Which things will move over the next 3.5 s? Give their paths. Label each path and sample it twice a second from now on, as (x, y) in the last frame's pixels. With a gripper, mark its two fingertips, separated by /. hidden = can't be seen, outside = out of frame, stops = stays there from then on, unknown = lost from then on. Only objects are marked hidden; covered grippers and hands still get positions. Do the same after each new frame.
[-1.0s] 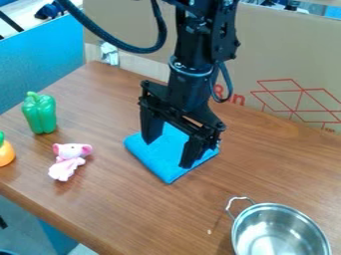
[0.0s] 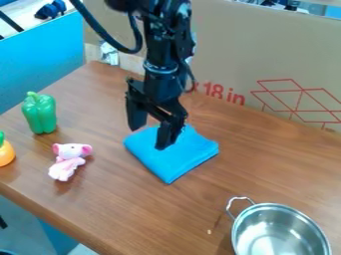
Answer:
blue folded cloth: (171, 150) (171, 150) (171, 150) (206, 154) (254, 167) (277, 180) (246, 170) (245, 169)
robot gripper: (133, 130)/(159, 149) (135, 134)/(165, 149) (140, 149)/(171, 161) (174, 154)/(208, 165) (221, 165)/(256, 179) (241, 176)/(279, 191) (208, 158)/(248, 164) (181, 146)/(222, 153)

